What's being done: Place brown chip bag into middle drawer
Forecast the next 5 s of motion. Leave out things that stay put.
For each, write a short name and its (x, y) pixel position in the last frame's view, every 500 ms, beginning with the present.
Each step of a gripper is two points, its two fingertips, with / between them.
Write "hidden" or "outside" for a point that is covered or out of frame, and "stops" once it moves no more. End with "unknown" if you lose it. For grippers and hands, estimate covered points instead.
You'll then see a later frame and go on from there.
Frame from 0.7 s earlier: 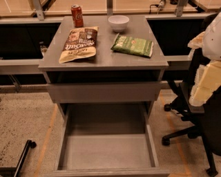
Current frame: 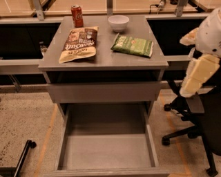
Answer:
robot gripper: (184, 94)/(181, 41) (166, 80)/(165, 35) (155, 74)/(157, 33) (140, 70)/(146, 33) (116, 63)/(127, 31) (102, 58)/(116, 32) (99, 58)/(114, 33) (91, 55)/(109, 33) (84, 55)/(102, 36) (80, 55)/(95, 39) (82, 51)/(90, 41)

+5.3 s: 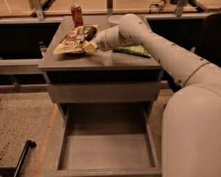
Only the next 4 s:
brown chip bag: (77, 40) (82, 43) (87, 57) (98, 85) (120, 133) (98, 111) (98, 121) (103, 135) (113, 152)
robot gripper: (84, 48)/(86, 43) (90, 48)/(92, 44) (98, 62)/(100, 57) (105, 84)/(108, 78) (111, 108)/(114, 103) (107, 104)/(109, 99) (109, 115)/(111, 111) (110, 130)/(113, 126) (108, 147)/(111, 142)

